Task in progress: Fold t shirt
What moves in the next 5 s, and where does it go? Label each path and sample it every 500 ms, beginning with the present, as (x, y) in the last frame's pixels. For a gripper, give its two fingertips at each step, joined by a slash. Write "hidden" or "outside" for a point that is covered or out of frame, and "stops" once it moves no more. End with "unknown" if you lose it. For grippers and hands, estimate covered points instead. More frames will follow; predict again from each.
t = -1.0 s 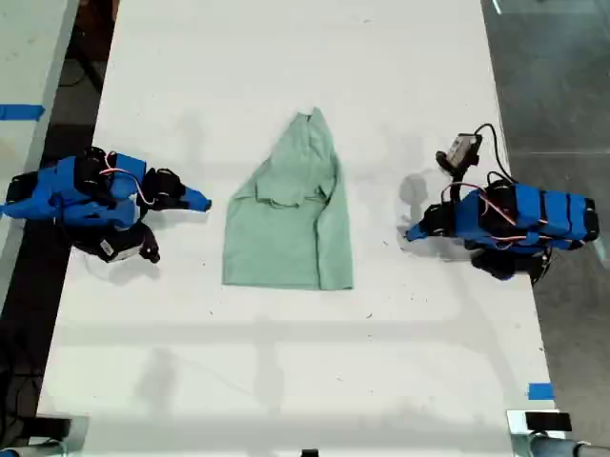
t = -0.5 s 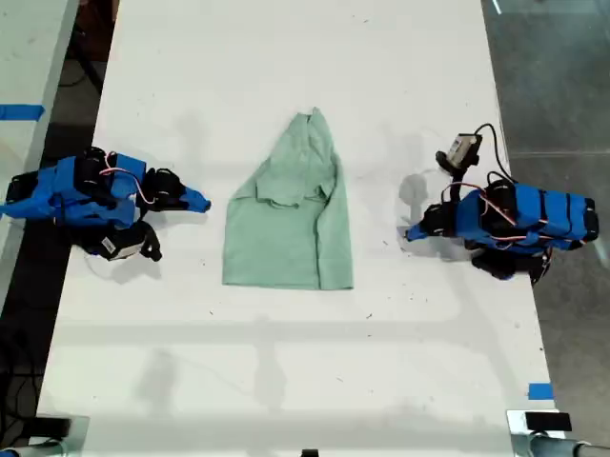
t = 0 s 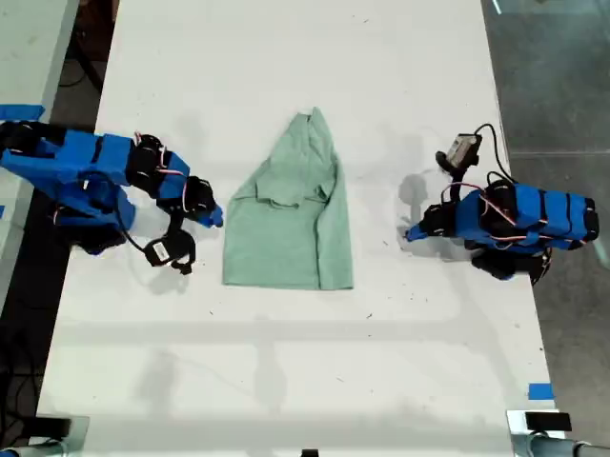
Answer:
robot's left gripper: (216, 225)/(218, 225) (225, 243)/(238, 245) (226, 242)/(226, 242) (252, 242)/(253, 242) (294, 242)/(295, 242) (299, 250)/(311, 253) (288, 221)/(289, 221) (220, 197)/(220, 197) (207, 208)/(207, 208) stops

